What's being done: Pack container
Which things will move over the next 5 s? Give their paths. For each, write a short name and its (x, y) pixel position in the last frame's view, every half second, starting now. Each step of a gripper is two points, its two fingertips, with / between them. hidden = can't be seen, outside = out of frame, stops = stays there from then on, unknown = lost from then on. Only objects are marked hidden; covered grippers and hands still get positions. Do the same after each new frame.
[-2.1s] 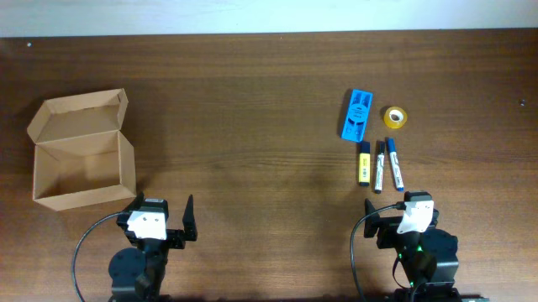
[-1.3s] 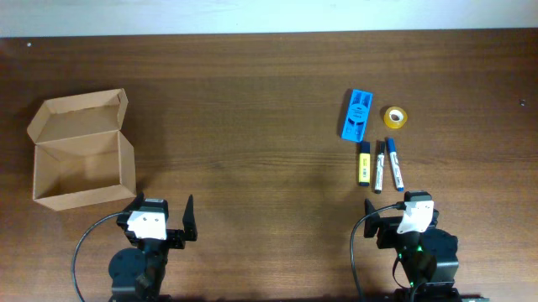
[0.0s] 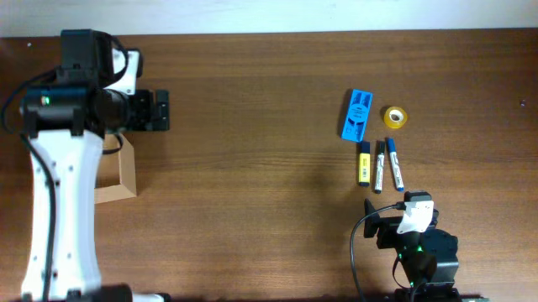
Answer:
open cardboard box: (82, 149) (82, 149) (84, 149) (97, 146) (173, 115) (256, 117) (272, 127) (269, 128) stops
robot's left gripper: (114, 118)/(162, 116) (104, 149)/(134, 139) (127, 151)/(137, 148) (139, 152)/(139, 152) (234, 106)/(234, 106) (311, 131)/(311, 131) (311, 138)/(311, 138) (293, 133)/(322, 133) (274, 108)/(318, 111) (176, 63)/(224, 60) (42, 115)/(91, 97)

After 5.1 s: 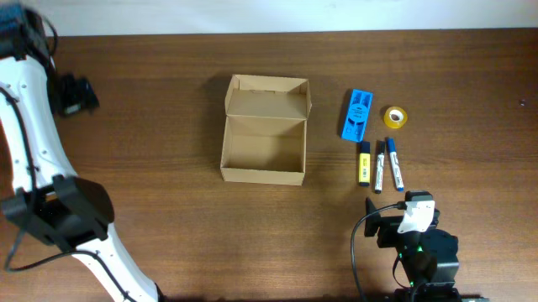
blue rectangular eraser: (356, 115) (356, 115) (356, 115) (356, 115) (356, 115) (356, 115) (356, 115) (356, 115) (355, 110) (329, 96) (274, 107)
robot's left gripper: (45, 138)/(92, 119) (71, 178)/(111, 158) stops
robot's right gripper: (370, 199)/(411, 197) (381, 180)/(425, 182) (365, 96)/(406, 96) (352, 105)/(379, 121) (355, 104)/(385, 113) (347, 112)/(377, 119) (338, 117)/(369, 122) (340, 117)/(371, 122) (350, 125)/(361, 126) (337, 83)/(350, 81) (261, 129)/(266, 116)

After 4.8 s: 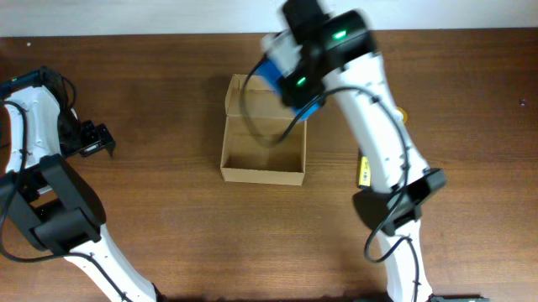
blue rectangular eraser: (288, 88) (253, 136) (269, 138) (266, 149) stops
robot's right gripper: (285, 102)/(295, 92) (262, 143)/(264, 130) (276, 145)/(279, 133) (273, 156)/(276, 145) (272, 164)/(279, 144) (288, 110)/(295, 100) (420, 80)/(425, 81) (403, 102)/(409, 105) (395, 106)/(408, 112) (402, 114)/(415, 120) (404, 123)/(407, 124)

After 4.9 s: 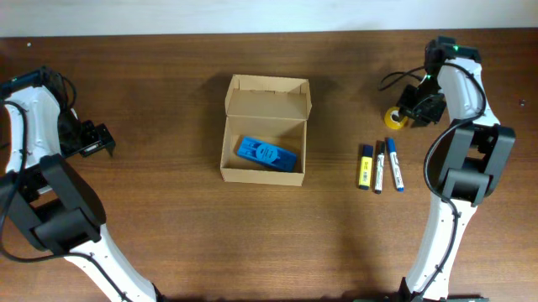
yellow tape roll: (395, 117) (398, 121) (400, 124) (370, 73) (304, 90) (266, 123) (258, 139) (259, 145) stops
robot's right gripper: (402, 121)/(410, 125) (399, 124)/(411, 130) (405, 128)/(406, 128) (381, 73)/(381, 73) (300, 86)/(301, 86) (265, 117)/(265, 116) (260, 134)/(261, 134) (260, 146)/(267, 133) (271, 114)/(281, 99) (348, 118)/(371, 106) (359, 160)/(377, 163)

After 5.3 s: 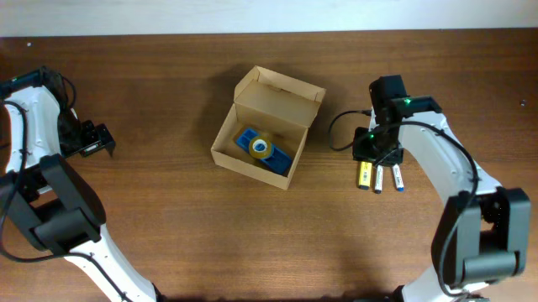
yellow highlighter with dark cap: (366, 167) (365, 162) (364, 156) (365, 130) (312, 124) (281, 131) (272, 143) (267, 158) hidden hidden hidden
robot's right gripper: (357, 158)/(373, 161) (359, 165)/(375, 169) (366, 168)/(368, 169) (364, 127)/(366, 127) (308, 119)/(310, 118) (273, 127)/(274, 125) (265, 150)/(266, 149) (265, 162)/(269, 153) (263, 149)/(273, 132) (306, 97)/(323, 80) (408, 135)/(429, 134)

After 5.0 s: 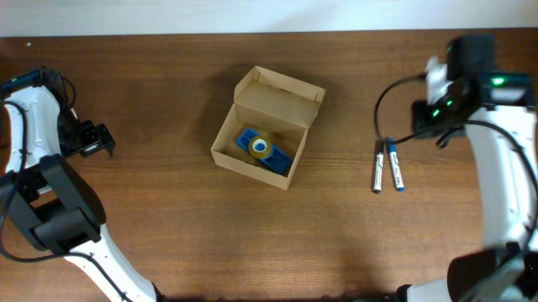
white marker with black cap: (379, 167) (379, 167) (379, 167) (377, 166) hidden hidden (262, 138) stops
robot's right gripper: (408, 135)/(429, 134) (377, 173)/(394, 175) (371, 166)/(387, 170) (377, 172)/(378, 172) (370, 128)/(370, 128) (291, 113)/(291, 113) (267, 139)/(267, 139) (259, 142)/(259, 142) (261, 155)/(269, 132) (279, 102)/(298, 74) (421, 115)/(445, 111)

